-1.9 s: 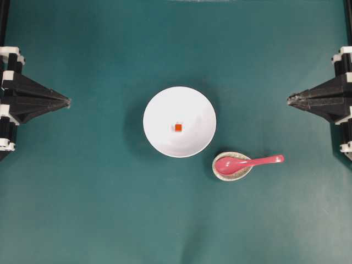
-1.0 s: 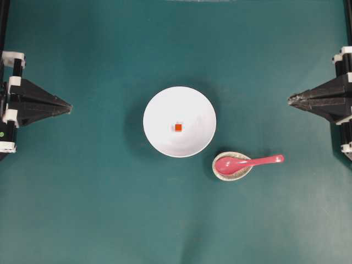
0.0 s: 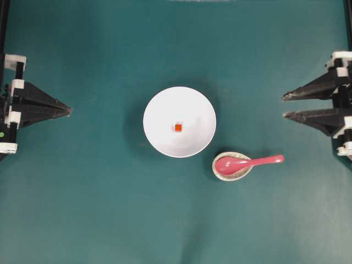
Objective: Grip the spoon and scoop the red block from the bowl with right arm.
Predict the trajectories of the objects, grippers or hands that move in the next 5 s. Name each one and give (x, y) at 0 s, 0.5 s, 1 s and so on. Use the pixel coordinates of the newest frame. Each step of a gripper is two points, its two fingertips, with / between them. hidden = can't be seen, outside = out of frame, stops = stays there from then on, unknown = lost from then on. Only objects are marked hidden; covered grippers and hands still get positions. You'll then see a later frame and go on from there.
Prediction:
right gripper: (282, 98)/(284, 115) (274, 118)/(277, 138) (270, 132)/(273, 155) (268, 142)/(271, 163) (264, 149)/(267, 169) (263, 152)/(266, 172) (262, 153)/(265, 173) (261, 154)/(264, 174) (261, 153)/(263, 172) (262, 156)/(263, 169) (263, 158)/(262, 168)

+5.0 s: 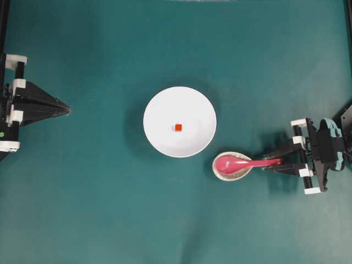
pink-red soup spoon: (245, 164) (244, 165) (244, 164) (248, 163) (248, 163) (247, 163) (247, 162) (247, 162) (246, 160) (244, 153) (237, 139)
right gripper: (263, 158)/(262, 168) (261, 158)/(261, 168) (261, 157)/(260, 167) (263, 155)/(263, 167) (263, 153)/(264, 168) (263, 153)/(263, 168) (263, 155)/(262, 165) (263, 155)/(262, 164) (263, 152)/(262, 162) (263, 146)/(262, 156) (259, 131)/(257, 141)

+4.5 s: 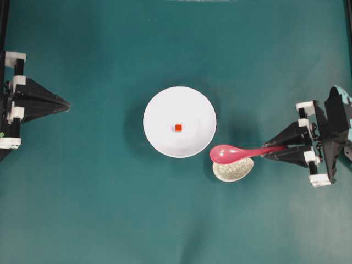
pink-red soup spoon: (244, 153) (237, 139) (230, 124) (218, 116) (209, 118) (205, 119) (203, 121) (200, 122) (193, 124) (184, 125) (177, 122)
small red block: (178, 128) (178, 128) (178, 128) (178, 128) (178, 128) (178, 128) (178, 127) (178, 127) (173, 126) (164, 124) (157, 121)
right gripper: (263, 146)/(262, 156) (258, 131)/(257, 141) (254, 116)/(253, 126) (243, 105)/(241, 116) (228, 107)/(227, 117) (220, 109)/(219, 118) (217, 111)/(216, 120) (214, 113)/(213, 121) (207, 115)/(206, 123) (199, 116)/(198, 124) (193, 114)/(192, 123)

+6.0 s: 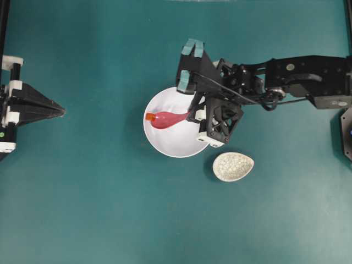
pink-red soup spoon: (171, 118) (171, 117) (169, 116) (173, 117) (181, 116) (189, 117) (189, 117) (189, 116) (190, 115) stops
small red block: (150, 117) (150, 116) (150, 116) (158, 117) (167, 116) (174, 116) (173, 116) (172, 114) (172, 113) stops
right gripper: (189, 111)/(187, 119) (189, 109)/(187, 119) (188, 109)/(186, 117) (192, 109)/(191, 118) (203, 109)/(201, 118) (210, 111)/(209, 120) (211, 111)/(210, 120) (212, 110)/(211, 119) (213, 109)/(211, 118) stops

